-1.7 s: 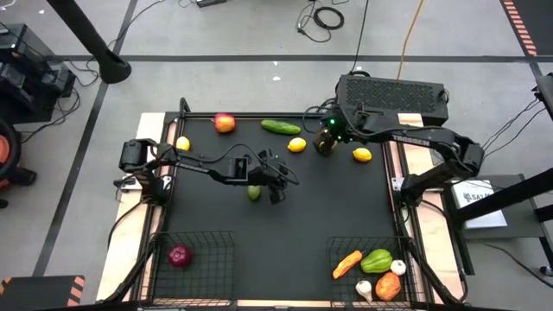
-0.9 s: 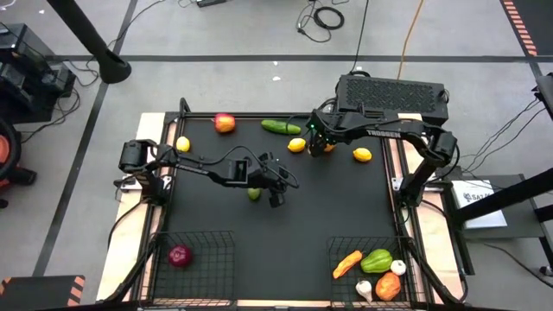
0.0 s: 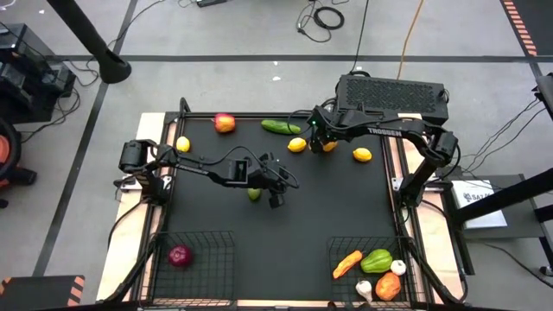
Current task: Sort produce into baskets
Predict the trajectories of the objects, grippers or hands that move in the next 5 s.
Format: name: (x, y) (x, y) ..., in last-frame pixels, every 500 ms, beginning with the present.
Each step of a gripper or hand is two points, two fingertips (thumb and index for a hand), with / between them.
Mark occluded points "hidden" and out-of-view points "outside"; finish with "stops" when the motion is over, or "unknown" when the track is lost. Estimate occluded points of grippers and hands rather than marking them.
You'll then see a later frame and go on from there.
yellow bell pepper: (324, 143) (324, 143) (324, 143) (323, 143) (332, 170) (342, 204) (353, 238) (351, 259) (346, 277) (346, 283) (347, 283)
left gripper: (278, 183)/(266, 158) (278, 183)/(266, 158) (278, 183)/(266, 158) (278, 183)/(266, 159) (278, 185)/(266, 161) (278, 188)/(266, 163) (277, 190)/(265, 165) (277, 193)/(264, 168) (276, 195)/(261, 171) (276, 195)/(261, 172) (277, 185)/(260, 164)
right gripper: (320, 154)/(317, 134) (320, 154)/(318, 134) (320, 153)/(319, 134) (320, 152)/(320, 133) (332, 179)/(330, 160) (347, 213)/(343, 194) (362, 246)/(355, 228) (362, 267)/(355, 248) (357, 284)/(352, 265) (359, 290)/(354, 264) (354, 252)/(349, 228)

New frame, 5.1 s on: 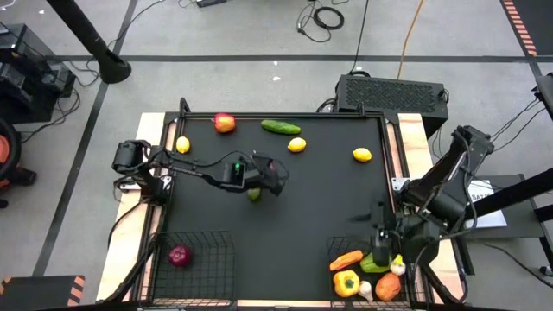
red chili pepper: (270, 173) (270, 173) (270, 173) (270, 173) (272, 171) (280, 169) (302, 196) (328, 218) (342, 235) (356, 251) (352, 255)
left gripper: (277, 182)/(260, 162) (277, 182)/(260, 168) (277, 182)/(261, 173) (277, 180)/(262, 175) (276, 177)/(266, 174) (283, 176)/(273, 171) (302, 204)/(297, 193) (324, 225)/(320, 215) (338, 242)/(335, 232) (347, 255)/(344, 242) (326, 242)/(320, 225)
right gripper: (353, 243)/(347, 219) (347, 220)/(346, 202) (344, 215)/(345, 197) (342, 214)/(344, 197) (341, 215)/(344, 198) (341, 216)/(344, 199) (346, 211)/(348, 194) (355, 210)/(355, 190) (357, 211)/(355, 189) (352, 205)/(352, 186) (341, 187)/(342, 169)

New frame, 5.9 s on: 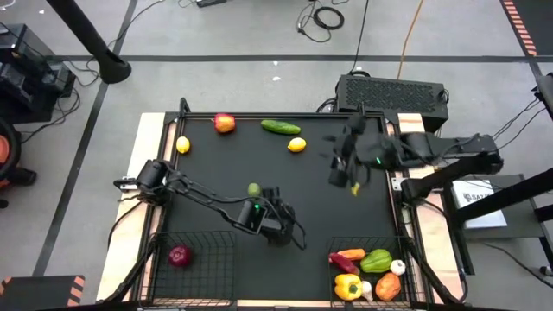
green cucumber: (281, 127) (281, 127) (281, 127) (281, 127) (281, 128) (280, 131) (278, 132) (277, 135) (282, 150) (297, 182) (318, 220)
left gripper: (289, 218)/(276, 195) (272, 201)/(263, 185) (257, 186)/(254, 174) (257, 186)/(253, 174) (257, 187)/(253, 175) (257, 187)/(253, 175) (257, 187)/(253, 175) (257, 187)/(253, 175) (255, 187)/(251, 175) (250, 189)/(246, 178) (246, 191)/(242, 180)
right gripper: (321, 155)/(323, 138) (297, 142)/(297, 125) (278, 136)/(279, 119) (277, 136)/(280, 120) (276, 136)/(280, 122) (275, 137)/(279, 125) (274, 138)/(279, 126) (274, 140)/(278, 129) (281, 156)/(285, 144) (301, 190)/(305, 176) (327, 230)/(331, 214)
hand on the right: outside outside outside outside (298, 304)/(311, 287) (299, 305)/(309, 289) (300, 308)/(309, 298) (300, 309)/(309, 303) outside outside outside

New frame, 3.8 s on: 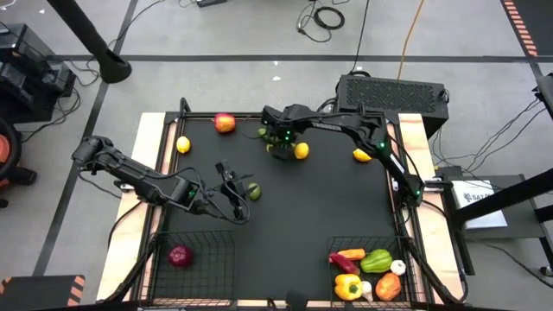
green cucumber: (276, 137) (291, 169) (306, 201) (346, 244) (383, 267) (380, 272) (382, 276) stops
left gripper: (257, 187)/(253, 175) (252, 189)/(248, 177) (247, 191)/(243, 179) (245, 189)/(241, 178) (243, 186)/(239, 174) (240, 181)/(235, 167) (226, 157)/(218, 134) (221, 132)/(218, 115) (216, 126)/(214, 110) (220, 128)/(216, 113) (233, 124)/(215, 118)
right gripper: (273, 143)/(277, 131) (293, 176)/(297, 164) (313, 210)/(317, 196) (354, 254)/(359, 238) (390, 278)/(395, 262) (385, 280)/(389, 262) (365, 261)/(371, 236) (319, 175)/(327, 162) (316, 156)/(326, 143) (318, 155)/(326, 141) (315, 153)/(322, 139)

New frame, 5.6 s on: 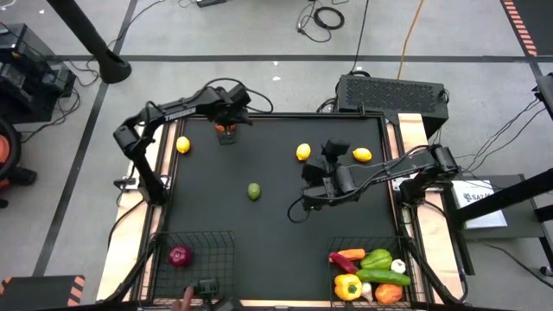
red-yellow pomegranate: (224, 123) (224, 123) (223, 123) (223, 123) (223, 124) (222, 124) (222, 124) (222, 125) (221, 129) (221, 133) (220, 137)
right gripper: (314, 156)/(321, 143) (314, 158)/(320, 146) (312, 160)/(318, 148) (310, 162)/(315, 150) (309, 163)/(314, 152) (309, 163)/(314, 153) (309, 163)/(314, 153) (309, 163)/(314, 153) (308, 164)/(313, 154) stops
hand on the left: (200, 308)/(190, 288) (203, 305)/(193, 283) (198, 304)/(188, 283) (194, 303)/(183, 283) (190, 301)/(180, 282) (188, 299)/(178, 280) (190, 298)/(182, 279) (189, 299)/(182, 280) outside outside outside

